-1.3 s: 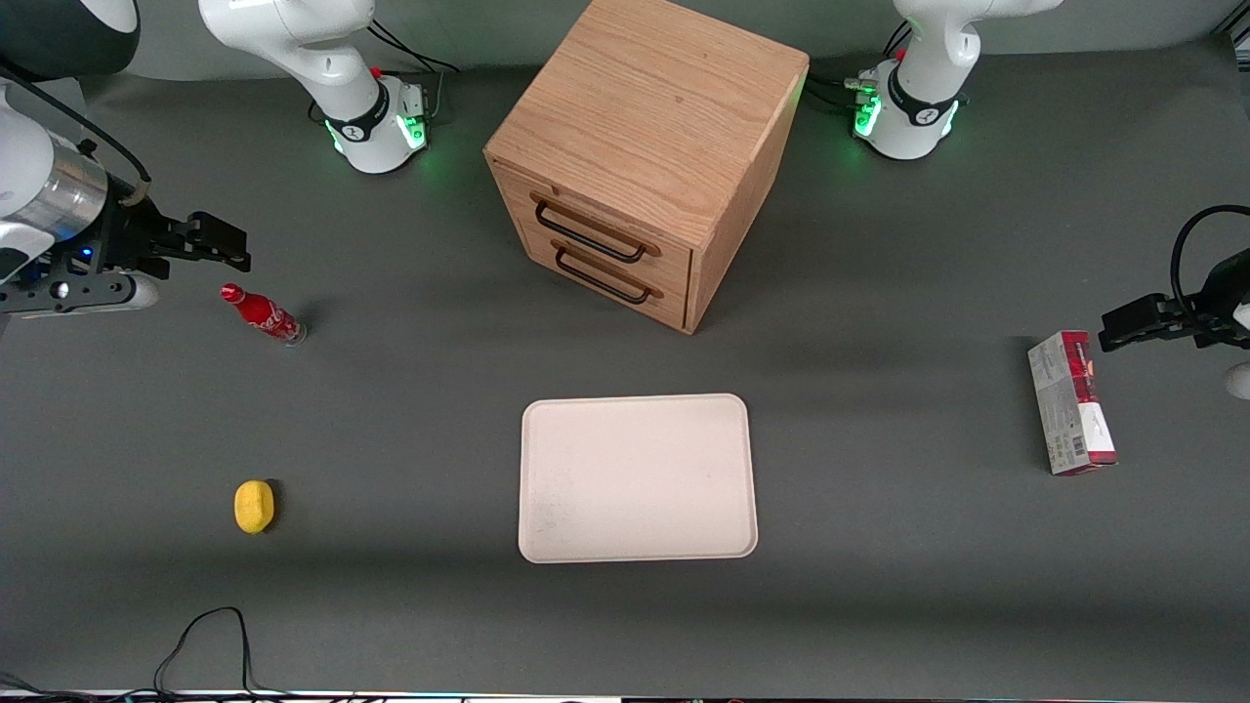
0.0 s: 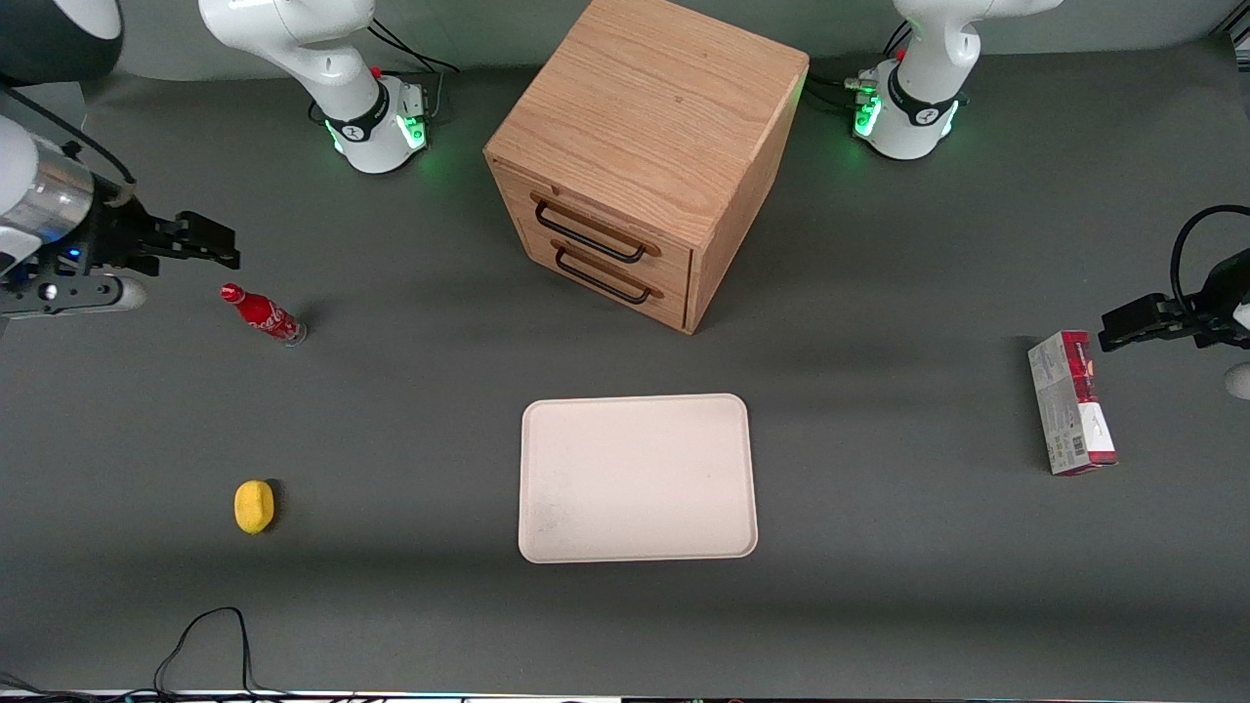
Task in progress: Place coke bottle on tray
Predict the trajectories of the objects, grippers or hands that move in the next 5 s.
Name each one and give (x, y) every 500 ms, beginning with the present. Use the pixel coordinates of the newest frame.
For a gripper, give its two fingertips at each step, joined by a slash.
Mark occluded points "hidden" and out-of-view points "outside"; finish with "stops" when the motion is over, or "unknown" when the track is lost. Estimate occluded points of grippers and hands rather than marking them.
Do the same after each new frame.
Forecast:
red coke bottle: (266, 314) (266, 314) (266, 314) (266, 314) (266, 314) (266, 314) (266, 314) (266, 314) (240, 311) (194, 305) (283, 353)
gripper: (161, 268)/(235, 262) (64, 233)/(139, 225) (103, 223)/(170, 215) (174, 265)/(230, 259) (193, 284)/(246, 279) (203, 293)/(255, 288) (216, 296)/(254, 292) (229, 296)/(247, 294) (209, 295)/(228, 293) (137, 277)/(161, 274) (234, 334)/(259, 334)

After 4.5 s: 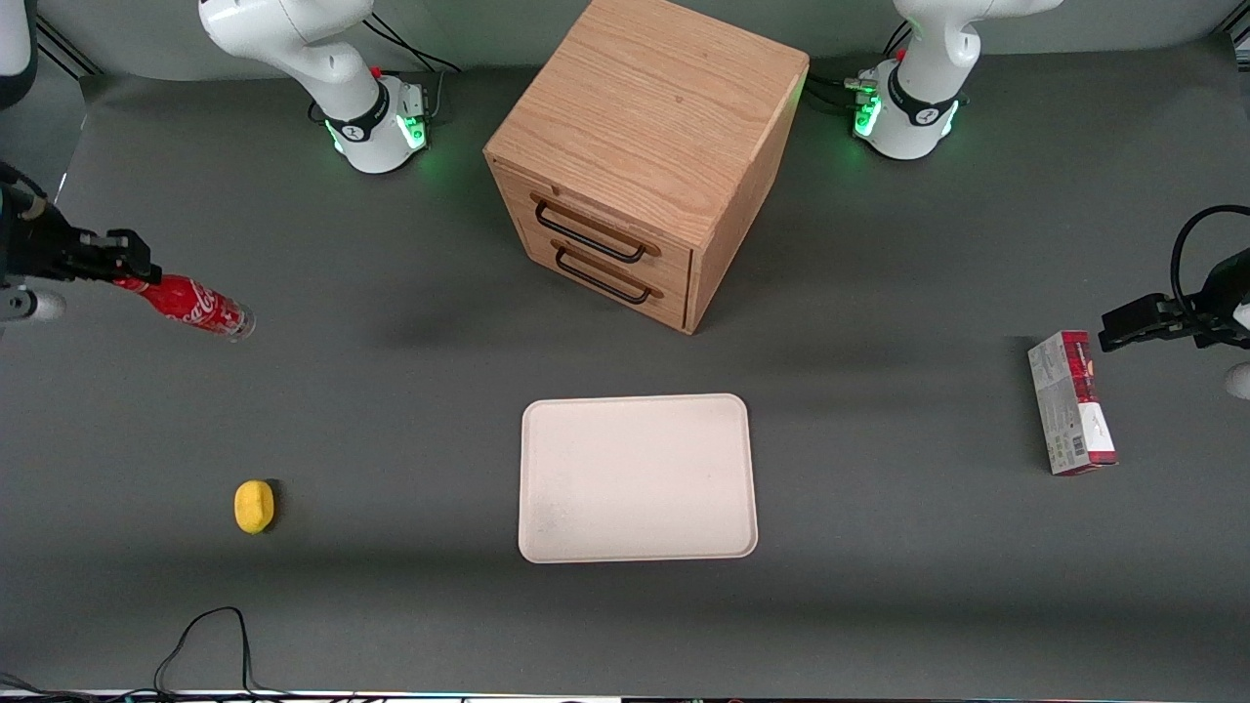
red coke bottle: (189, 305) (293, 359) (424, 433) (499, 479) (525, 501) (537, 512) stops
gripper: (136, 280)/(160, 277) (248, 338)/(273, 338) (419, 419)/(441, 422) (481, 475)/(501, 480) (506, 488)/(525, 493) (510, 489)/(530, 495) (492, 486)/(545, 502) (483, 478)/(540, 495) (370, 432)/(434, 440) (225, 320)/(291, 315) (174, 266)/(242, 257)

